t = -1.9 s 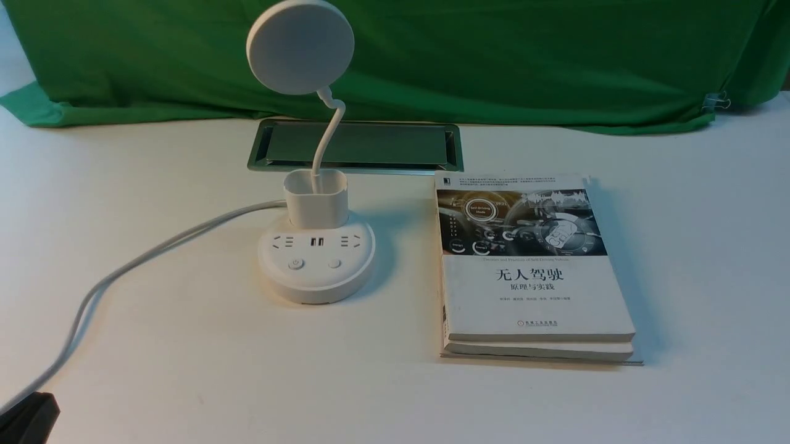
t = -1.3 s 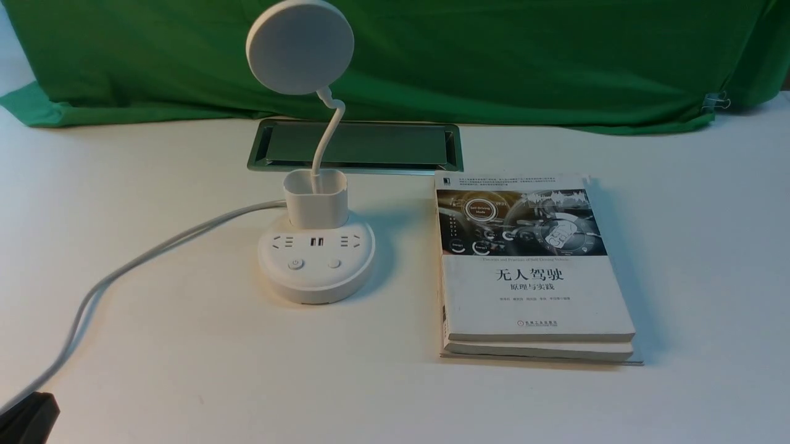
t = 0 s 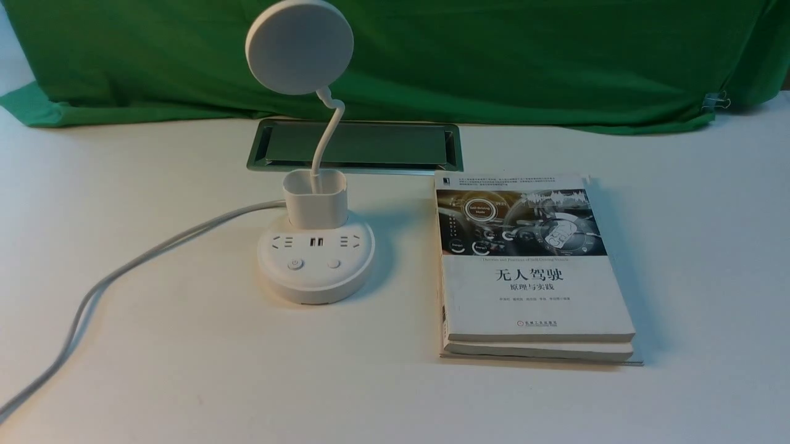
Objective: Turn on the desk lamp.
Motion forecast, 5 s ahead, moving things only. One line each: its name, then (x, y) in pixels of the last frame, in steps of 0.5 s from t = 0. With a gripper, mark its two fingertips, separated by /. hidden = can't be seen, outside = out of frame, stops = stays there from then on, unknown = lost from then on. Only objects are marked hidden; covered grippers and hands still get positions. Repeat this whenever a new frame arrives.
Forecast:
robot's left gripper: outside outside (307, 266)/(309, 266) (325, 253)/(327, 254) (333, 250)/(335, 250) (339, 254)/(341, 254) (340, 249)/(341, 249) (333, 260)/(335, 260) (329, 264)/(331, 264) (334, 269)/(336, 269) (343, 261)/(345, 262)

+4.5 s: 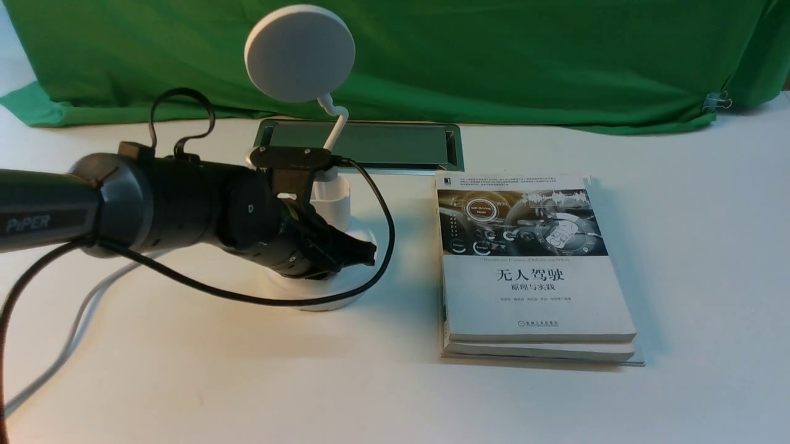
robot's left gripper: (334, 269)/(336, 269) (343, 261)/(345, 262) (330, 271)/(332, 271) (332, 260)/(333, 260) (334, 277)/(336, 277) (339, 282)/(340, 283) (328, 280)/(330, 280) (280, 334)/(282, 334) (130, 249)/(132, 251) outside (18, 328)/(21, 329)

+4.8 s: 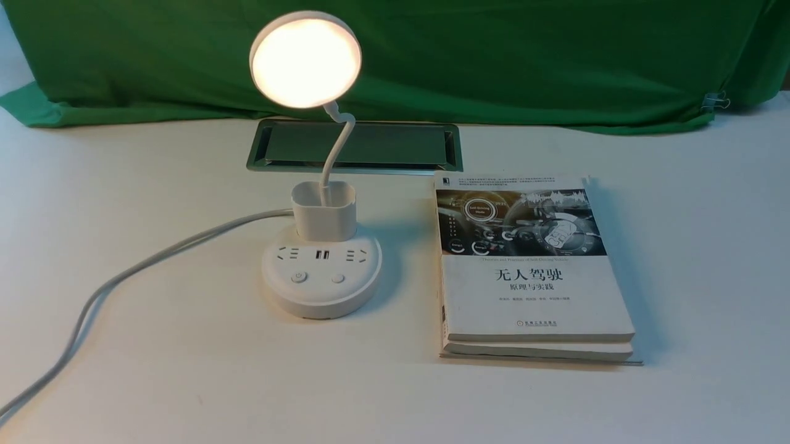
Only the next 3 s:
robot's left gripper: outside (9, 342)/(12, 342) outside (17, 404)/(20, 404) stops

